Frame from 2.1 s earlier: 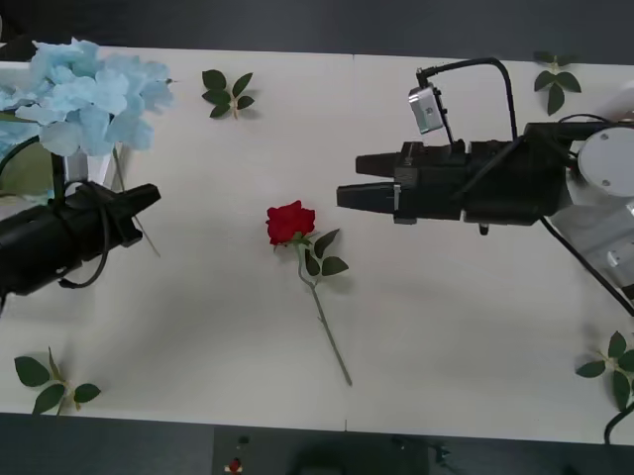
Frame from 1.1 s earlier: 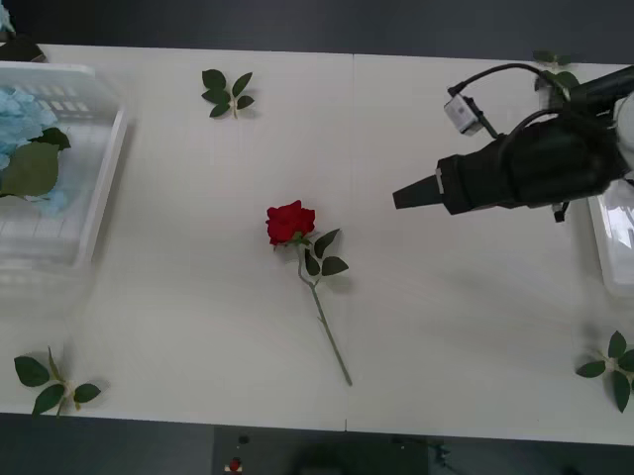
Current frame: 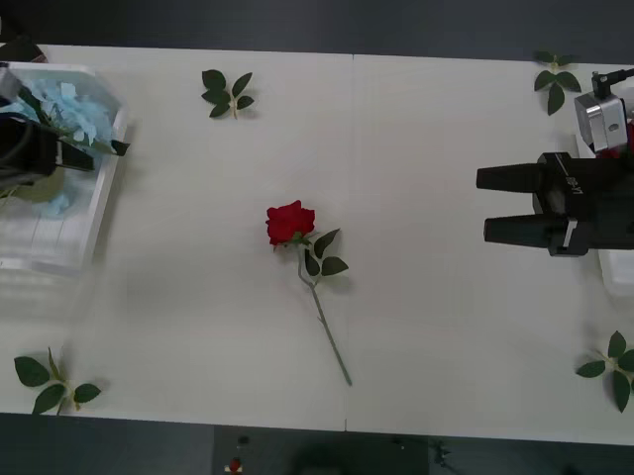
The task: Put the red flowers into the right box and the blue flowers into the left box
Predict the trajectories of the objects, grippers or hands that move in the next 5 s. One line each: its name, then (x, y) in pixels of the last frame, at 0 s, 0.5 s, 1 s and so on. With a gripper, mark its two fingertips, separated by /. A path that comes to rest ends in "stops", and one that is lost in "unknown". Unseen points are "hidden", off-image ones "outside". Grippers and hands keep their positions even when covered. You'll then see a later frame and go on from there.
red rose: (307, 269) (307, 269) (307, 269) (307, 269) (284, 274) (282, 231) (274, 194) (266, 158) (348, 133) (430, 107) (427, 103)
robot's left gripper: (86, 164)/(34, 178) (242, 217)/(187, 217) (304, 250)/(252, 243) (305, 254)/(269, 248) (285, 253)/(283, 253) (279, 206)/(278, 206) (181, 152)/(181, 151) (275, 144)/(275, 144) (394, 115)/(394, 115) (443, 76)/(443, 76) (442, 70)/(442, 70)
robot's right gripper: (484, 224)/(477, 179) (482, 222)/(473, 179) (480, 215)/(475, 173) (480, 215)/(475, 173) (480, 215)/(475, 173) (480, 215)/(475, 173) (480, 215)/(475, 173) (480, 215)/(475, 173) (479, 213)/(475, 171) (464, 225)/(463, 187) (424, 232)/(427, 194)

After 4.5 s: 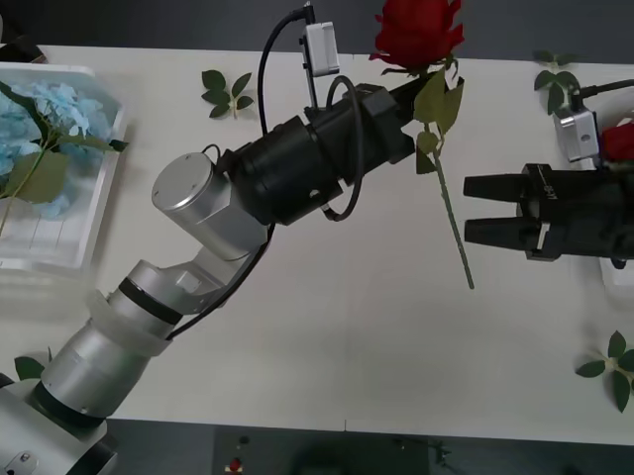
red rose: (430, 107) (427, 103) (423, 101) (423, 100) (426, 99) (535, 74) (622, 54) hidden hidden hidden hidden
robot's left gripper: (443, 76)/(443, 76) (442, 70)/(442, 70) (440, 69)/(440, 69) (440, 69)/(440, 69) (435, 73)/(410, 74) (264, 146)/(253, 132) (138, 189)/(143, 174) (194, 222)/(183, 195) (216, 215)/(197, 188) (214, 211)/(194, 185) (213, 210)/(193, 184)
robot's right gripper: (464, 225)/(463, 187) (424, 232)/(427, 194) (395, 243)/(400, 210) (398, 221)/(399, 220) (398, 221)/(399, 220) (458, 194)/(458, 193) (629, 172)/(630, 173) outside outside outside outside

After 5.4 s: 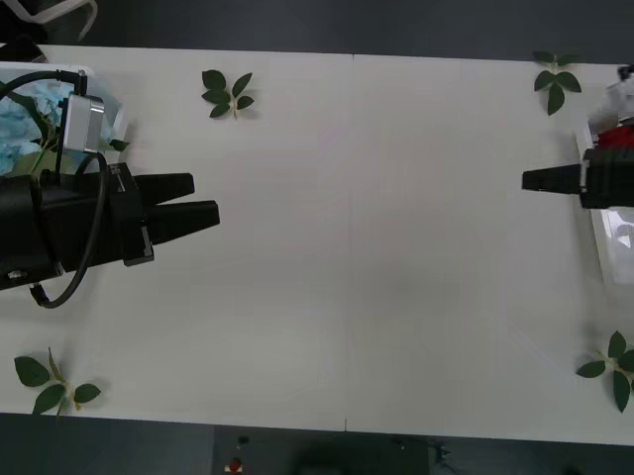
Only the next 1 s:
robot's right gripper: (525, 178)/(549, 176) (434, 196)/(450, 169) (411, 222)/(416, 166)

